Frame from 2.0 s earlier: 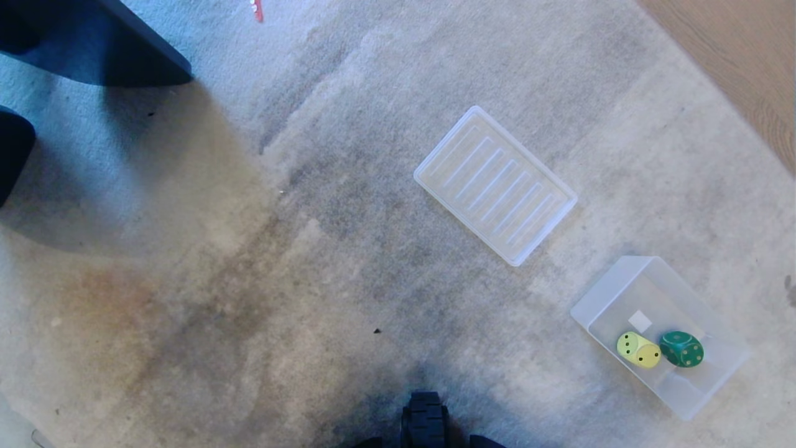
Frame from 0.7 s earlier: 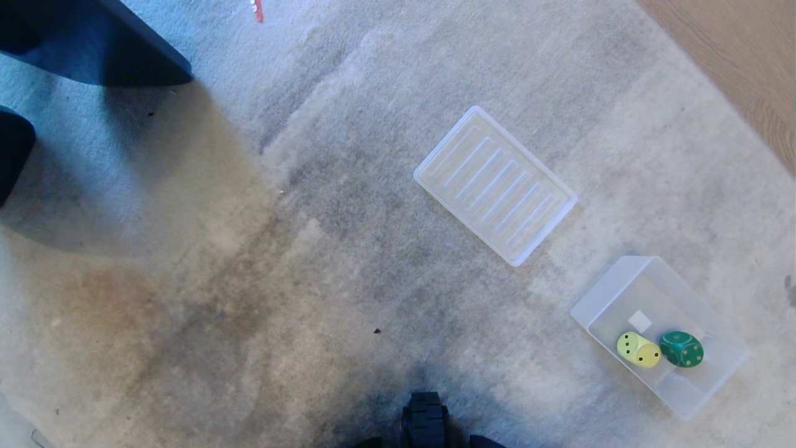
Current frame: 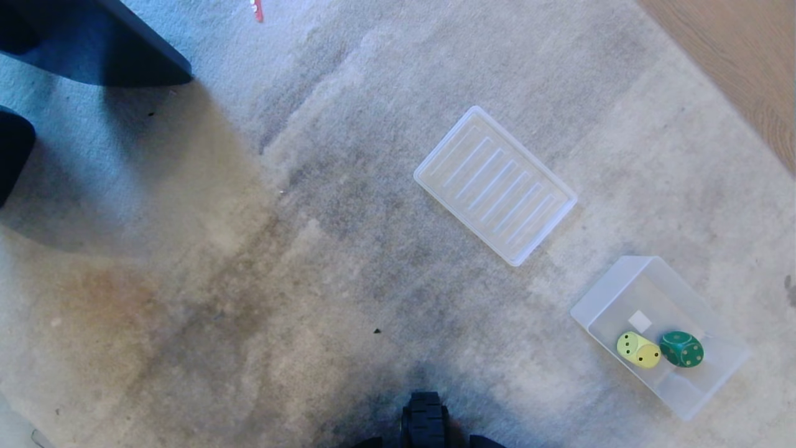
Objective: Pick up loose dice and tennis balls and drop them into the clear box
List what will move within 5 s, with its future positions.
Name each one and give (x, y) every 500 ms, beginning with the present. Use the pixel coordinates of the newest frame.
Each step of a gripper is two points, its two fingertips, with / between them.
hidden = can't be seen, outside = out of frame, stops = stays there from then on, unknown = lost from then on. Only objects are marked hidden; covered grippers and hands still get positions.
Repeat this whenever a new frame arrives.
red die: hidden hidden hidden hidden hidden hidden hidden hidden (750, 311) (706, 309) (643, 320)
robot's right gripper: outside outside outside outside outside outside outside outside (754, 318)/outside (681, 322)/(715, 341) (653, 314)/(698, 343)

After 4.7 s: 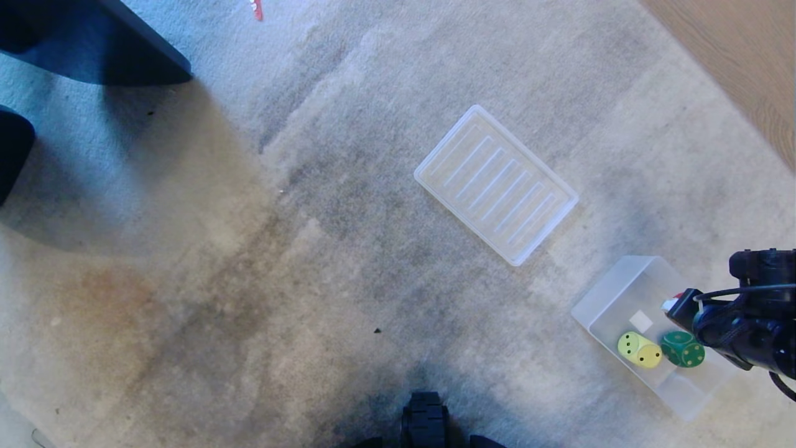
red die: (685, 309) (621, 326) (617, 327) (617, 327) (617, 327) (617, 327) (617, 327) (617, 327) (609, 332) (599, 341) (590, 352)
robot's right gripper: (668, 315)/(701, 336) (658, 314)/(709, 347) (723, 330)/(757, 347) outside outside stops

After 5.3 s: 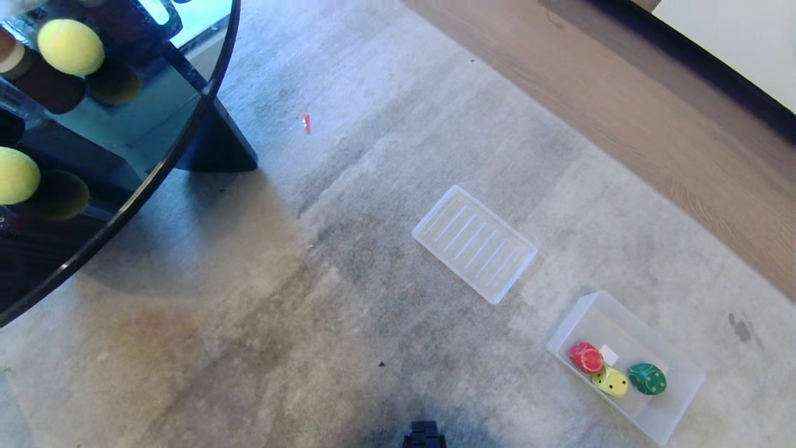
red die: (586, 357) (579, 369) (575, 383) (572, 398) (570, 412) (569, 418) (568, 427) (567, 437) stops

